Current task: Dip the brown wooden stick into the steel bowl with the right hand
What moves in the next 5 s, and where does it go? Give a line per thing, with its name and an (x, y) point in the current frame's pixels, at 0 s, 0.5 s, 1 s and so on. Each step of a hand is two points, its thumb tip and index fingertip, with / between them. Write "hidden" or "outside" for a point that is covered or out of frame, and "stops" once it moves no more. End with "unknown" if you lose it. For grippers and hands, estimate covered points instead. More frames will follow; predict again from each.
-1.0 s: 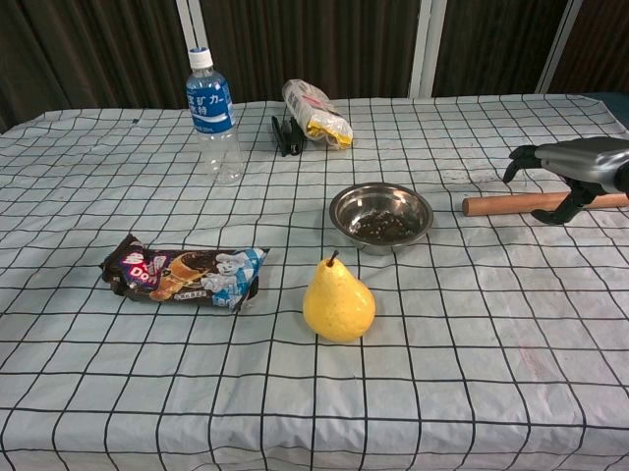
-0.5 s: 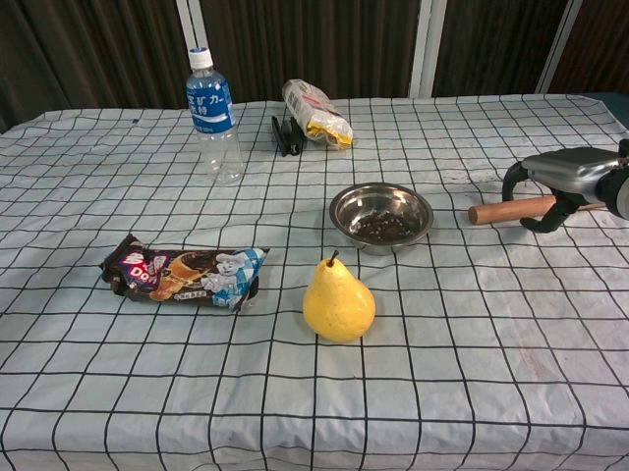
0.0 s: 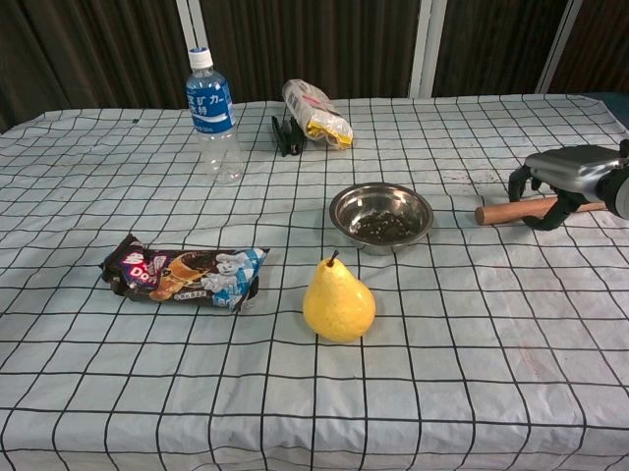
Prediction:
brown wooden stick: (564, 206) (553, 181) (556, 141) (573, 135) (584, 139) (606, 165) (609, 173) (613, 175) (598, 158) (485, 86) (345, 118)
right robot hand: (524, 219)/(513, 201) (516, 171)/(512, 149) (546, 107)/(542, 99) (580, 97)/(567, 96) (595, 104)/(579, 100) (623, 114)/(582, 96) (627, 116)/(571, 103) (627, 119)/(591, 96) (605, 106)/(588, 86) (472, 47)/(458, 35) (311, 88)/(301, 77)

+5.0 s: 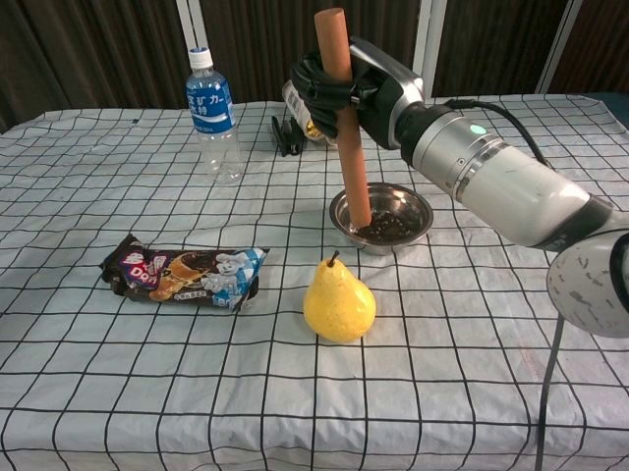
brown wooden stick: (345, 118) (360, 136) (371, 138) (377, 129) (380, 145) (419, 113) (507, 70) (586, 167) (621, 210) (614, 215) (601, 222)
right robot hand: (311, 88)/(301, 77) (326, 110)/(316, 97) (344, 113)/(332, 100) (350, 99)/(339, 88) (352, 118)/(341, 106) (389, 96)/(375, 84) (465, 74)/(451, 59) (524, 177)/(528, 150) (548, 222)/(542, 181) (556, 227)/(526, 163) (564, 229)/(534, 156)

